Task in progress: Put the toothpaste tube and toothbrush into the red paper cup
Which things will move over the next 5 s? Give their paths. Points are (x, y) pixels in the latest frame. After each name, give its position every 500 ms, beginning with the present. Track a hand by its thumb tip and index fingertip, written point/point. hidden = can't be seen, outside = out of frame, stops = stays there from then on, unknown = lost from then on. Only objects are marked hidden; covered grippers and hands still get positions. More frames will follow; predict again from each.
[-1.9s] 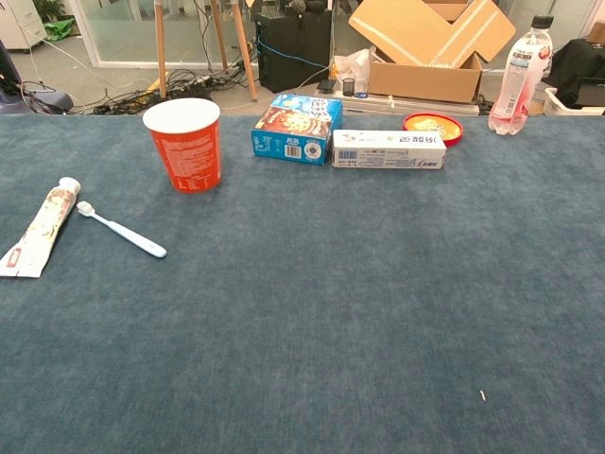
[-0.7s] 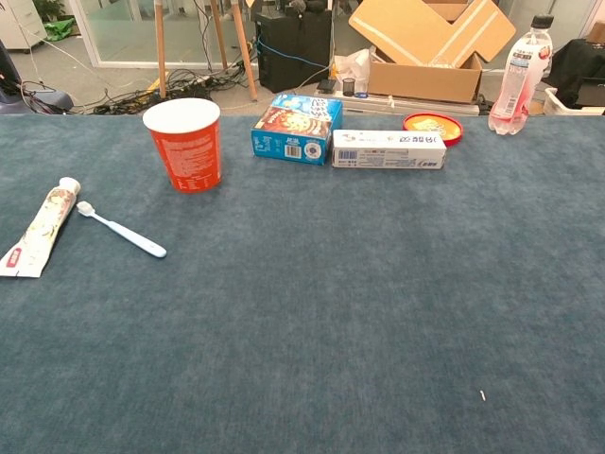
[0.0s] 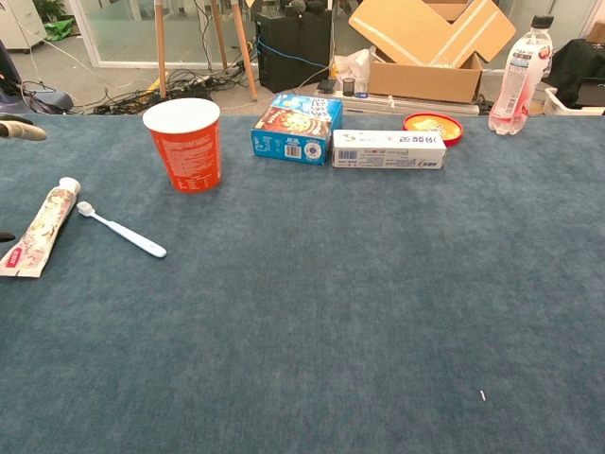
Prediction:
white toothpaste tube: (43, 230) (43, 230) (43, 230) (42, 229) (40, 225) (37, 219) stops
five-fingered robot hand: (14, 237)/(45, 136) (40, 236)/(62, 148) (64, 239)/(84, 156) (59, 244)/(77, 163) (44, 246)/(61, 167) (16, 240)/(27, 160) (0, 230)/(17, 148) (30, 230)/(39, 179) (39, 234)/(46, 195) (45, 238)/(52, 201) (49, 234)/(50, 205)

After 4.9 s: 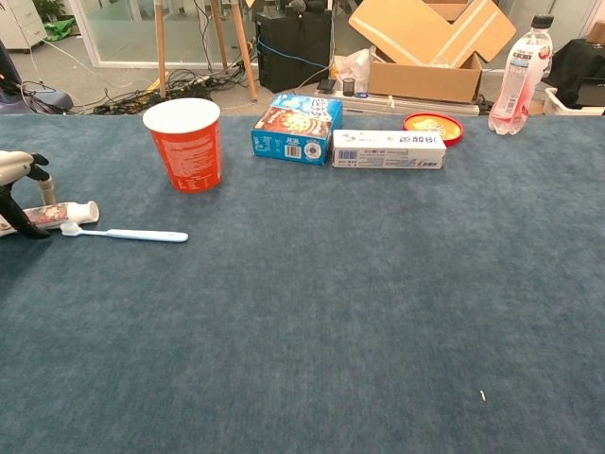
white toothpaste tube: (34, 219) (34, 219) (36, 214) (36, 206) (36, 167) (50, 114) (76, 73) (112, 30) (146, 44) (167, 58) (185, 71)
five-fingered robot hand: (49, 236)/(50, 205) (50, 229)/(50, 206) (53, 222)/(51, 200) (55, 209)/(50, 188) (48, 168)/(38, 145) (53, 117)/(37, 95) (78, 67)/(61, 49) (110, 11)/(95, 0) (147, 32)/(134, 15) (172, 53)/(158, 33) (191, 66)/(177, 45)

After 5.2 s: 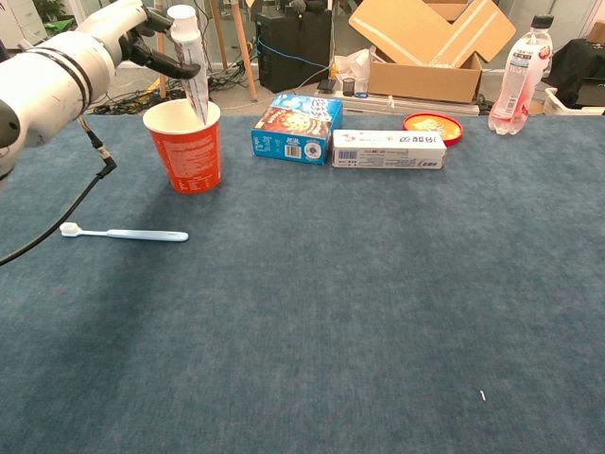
white toothpaste tube: (194, 76) (194, 93) (191, 113) (190, 122) (182, 123) (179, 123) (175, 125) (171, 127) stops
five-fingered robot hand: (199, 68)/(186, 47) (199, 85)/(186, 66) (196, 105)/(184, 88) (197, 117)/(184, 99) (185, 118)/(173, 99) (180, 114)/(170, 93) (172, 108)/(167, 82) (166, 102)/(162, 75) (161, 77)/(157, 40) (119, 88)/(124, 46) (88, 157)/(95, 149)

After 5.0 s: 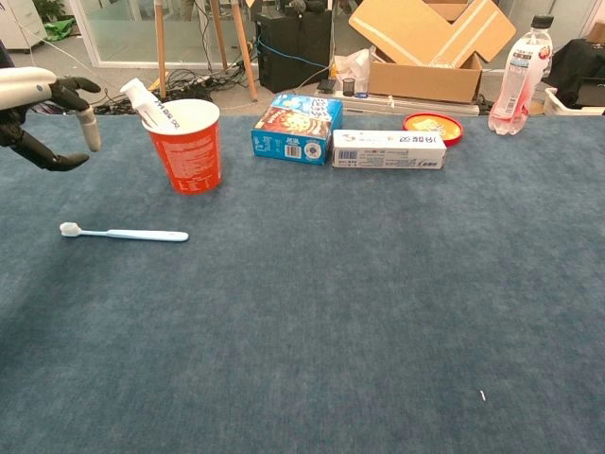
light blue toothbrush: (125, 234) (125, 234) (125, 234) (125, 234) (125, 234) (125, 234) (125, 234) (125, 234) (121, 238) (115, 235) (99, 211)
five-fingered robot hand: (88, 157)/(95, 149) (106, 224)/(117, 196) (112, 239)/(117, 218) (127, 241)/(128, 221) (136, 243)/(135, 223) (141, 242)/(139, 224) (143, 245)/(138, 227) (144, 244)/(139, 230) (144, 243)/(136, 231) (139, 237)/(130, 226) (125, 212)/(116, 201)

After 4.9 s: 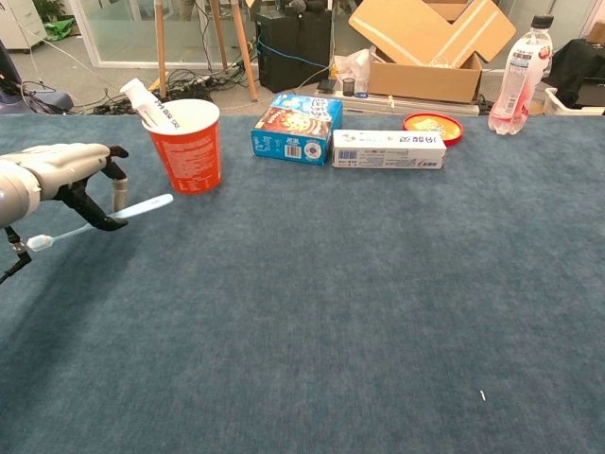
light blue toothbrush: (103, 220) (85, 172) (86, 121) (128, 66) (167, 44) (198, 38) (219, 44) (226, 57) (223, 74) (216, 93) (210, 116)
five-fingered robot hand: (128, 222)/(119, 211) (113, 172)/(102, 161) (113, 120)/(101, 108) (149, 63)/(134, 51) (186, 37)/(171, 27) (215, 31)/(200, 21) (234, 38)/(219, 29) (240, 50)/(226, 42) (236, 66)/(223, 59) (229, 87)/(217, 79) (222, 96)/(224, 72)

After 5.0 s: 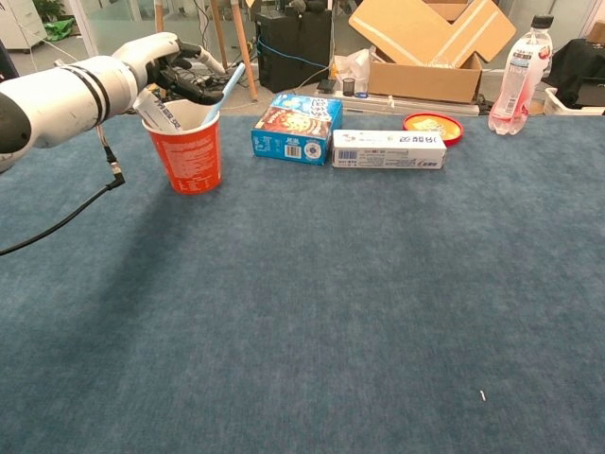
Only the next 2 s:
five-fingered robot hand: (222, 96)/(224, 72) (223, 82)/(227, 48) (122, 106)/(141, 59) (61, 120)/(89, 66) outside

